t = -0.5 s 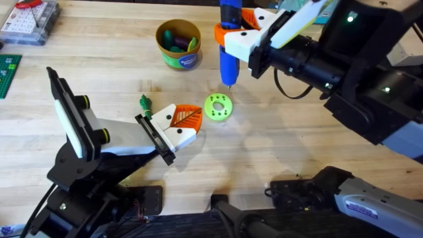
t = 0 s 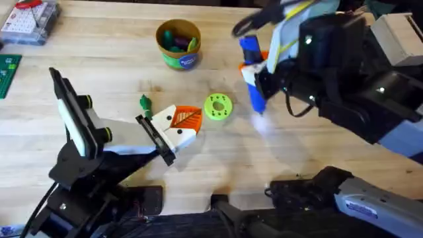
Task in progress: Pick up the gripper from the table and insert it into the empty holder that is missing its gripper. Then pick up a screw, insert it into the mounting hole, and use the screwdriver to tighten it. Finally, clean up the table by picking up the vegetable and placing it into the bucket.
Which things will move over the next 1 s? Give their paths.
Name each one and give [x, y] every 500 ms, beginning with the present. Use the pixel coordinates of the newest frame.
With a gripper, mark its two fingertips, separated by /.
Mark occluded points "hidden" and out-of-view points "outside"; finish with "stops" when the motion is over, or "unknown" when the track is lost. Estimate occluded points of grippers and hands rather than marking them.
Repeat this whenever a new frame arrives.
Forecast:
blue electric screwdriver: [254, 74] [263, 99] [260, 97]
right gripper: [240, 67]/[260, 53] [252, 99]/[264, 87] [251, 101]/[260, 88]

